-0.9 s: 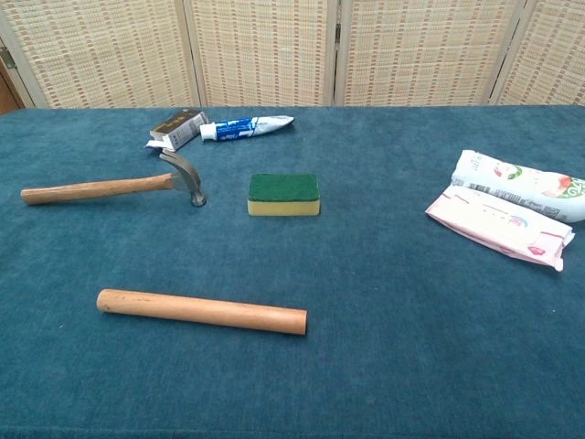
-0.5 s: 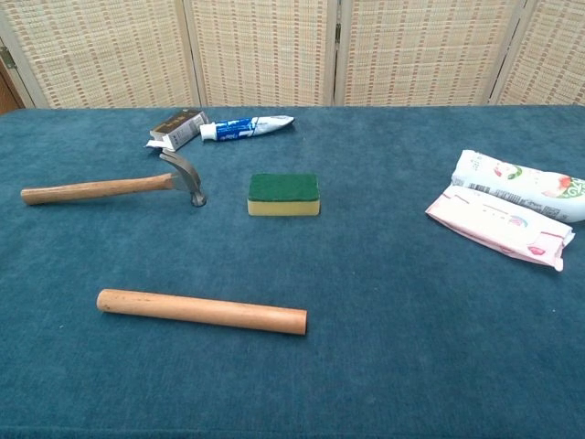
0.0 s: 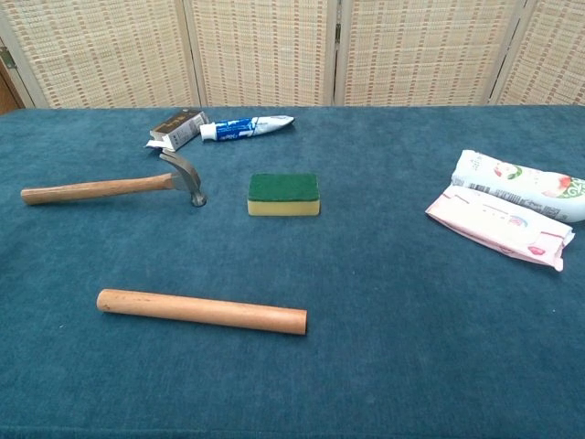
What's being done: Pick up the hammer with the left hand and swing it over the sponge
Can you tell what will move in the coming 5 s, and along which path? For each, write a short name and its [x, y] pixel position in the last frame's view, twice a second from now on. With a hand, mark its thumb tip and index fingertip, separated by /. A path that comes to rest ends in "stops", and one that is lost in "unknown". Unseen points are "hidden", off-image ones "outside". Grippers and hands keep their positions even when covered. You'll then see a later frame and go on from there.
wooden-handled claw hammer: [122, 186] [122, 186] [122, 186] [122, 186] [122, 186] [122, 186] [117, 189] [112, 178] [133, 127] [168, 126] [194, 146]
five-fingered robot hand: outside [41, 145]/[71, 86] [96, 152]/[119, 113] [122, 183]/[143, 152] [135, 193]/[149, 166] [144, 196]/[154, 175] [145, 190]/[154, 176] [153, 178]/[159, 163] [172, 123]/[178, 106] [206, 126]/[213, 110] [229, 152]/[237, 138]

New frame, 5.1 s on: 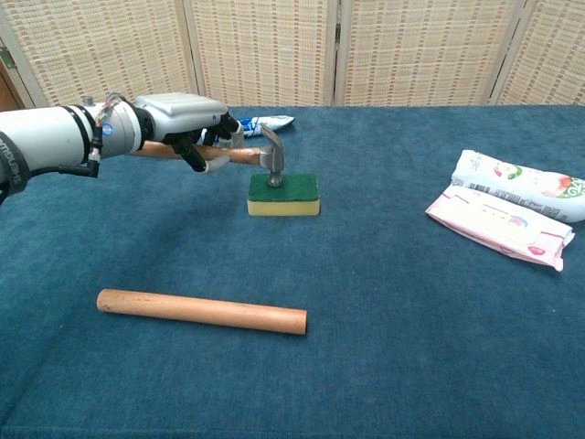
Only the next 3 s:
wooden-handled claw hammer: [197, 152] [199, 139] [208, 165] [157, 148] [138, 168] [143, 205] [143, 206]
five-fingered robot hand: [229, 159]/[238, 145] [234, 143]/[242, 127] [237, 171]/[246, 156] [194, 148]/[200, 132] [180, 157]/[192, 127] [163, 153]/[179, 93] [133, 134]/[145, 68]

